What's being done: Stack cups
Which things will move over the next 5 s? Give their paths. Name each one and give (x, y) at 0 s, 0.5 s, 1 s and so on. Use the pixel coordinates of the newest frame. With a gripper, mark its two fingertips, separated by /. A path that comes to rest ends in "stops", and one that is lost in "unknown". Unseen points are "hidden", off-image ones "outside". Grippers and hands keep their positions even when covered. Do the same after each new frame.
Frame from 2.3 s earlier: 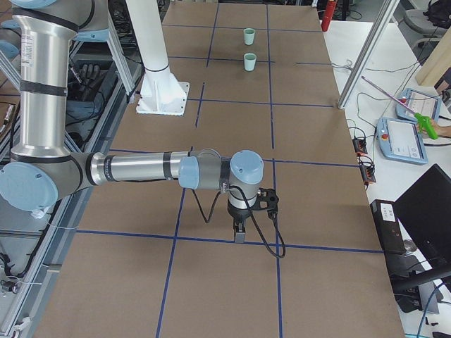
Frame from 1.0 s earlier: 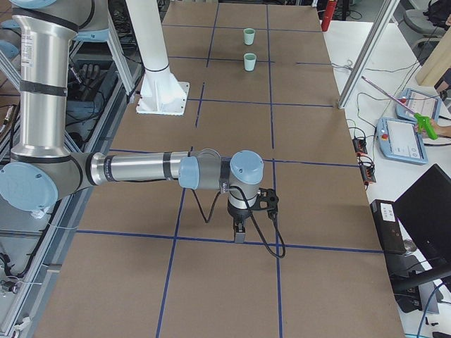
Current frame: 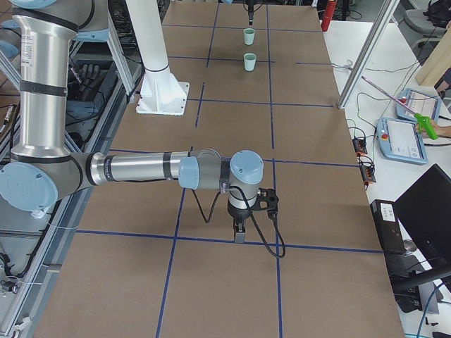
mint green cup: (249, 37) (249, 37) (249, 37) (249, 37) (250, 35) (254, 37) (259, 41) (256, 45) (253, 50) (252, 53) (251, 57)
right gripper: (251, 25)/(251, 23) (251, 29)/(251, 27) (251, 32)/(251, 30) (250, 33)/(250, 32) (250, 31)/(250, 30) (253, 33)/(253, 31) (257, 37)/(256, 36) (254, 42)/(253, 41) (252, 45)/(250, 45) stops

